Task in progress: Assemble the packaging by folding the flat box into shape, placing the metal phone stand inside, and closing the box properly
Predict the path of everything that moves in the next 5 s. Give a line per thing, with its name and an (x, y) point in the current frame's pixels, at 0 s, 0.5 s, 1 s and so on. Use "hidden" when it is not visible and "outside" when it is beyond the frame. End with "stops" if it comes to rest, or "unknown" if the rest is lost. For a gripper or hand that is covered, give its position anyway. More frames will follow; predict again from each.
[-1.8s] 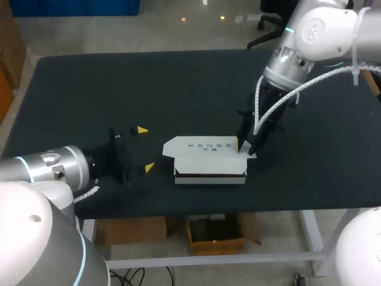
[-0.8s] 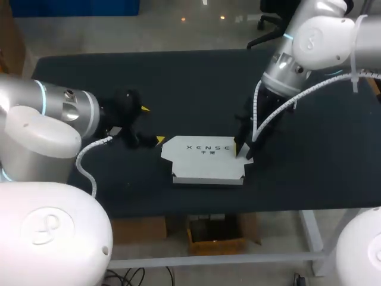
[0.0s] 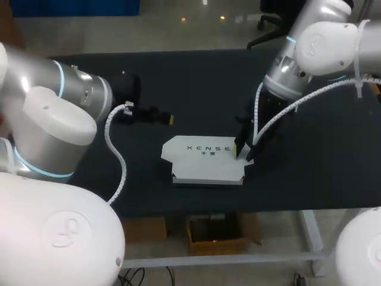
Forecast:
robot's left gripper: (155, 116) (161, 125) (163, 123) (166, 126) (172, 132) (173, 144) (174, 149) (174, 154) (177, 156) (176, 158) (172, 157)

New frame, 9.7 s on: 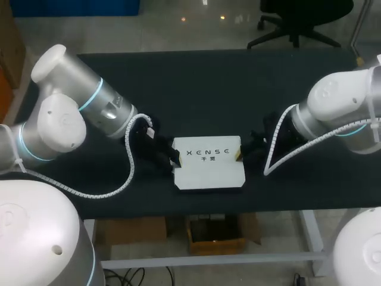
robot's left gripper: (173, 163) (175, 163) (176, 159) (174, 161) (174, 161) (176, 159) (177, 157) (176, 156) stops
robot's right gripper: (244, 160) (244, 159) (244, 159) (244, 159) (244, 158) (244, 157) (245, 157) (245, 154) stops

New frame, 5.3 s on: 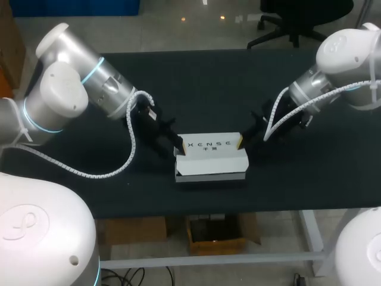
robot's left gripper: (178, 153) (178, 150) (178, 148) (179, 146) (179, 145) (179, 145) (176, 145) (177, 143) (177, 141) stops
robot's right gripper: (245, 149) (245, 145) (245, 144) (244, 144) (245, 145) (245, 144) (243, 141) (242, 141) (243, 141) (243, 140) (242, 137)

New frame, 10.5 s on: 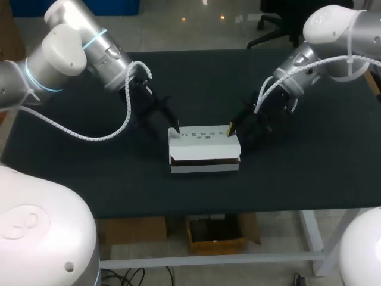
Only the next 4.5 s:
robot's left gripper: (170, 134) (162, 128) (168, 125) (175, 125) (183, 127) (192, 136) (194, 138) (188, 138) (190, 138) (191, 141)

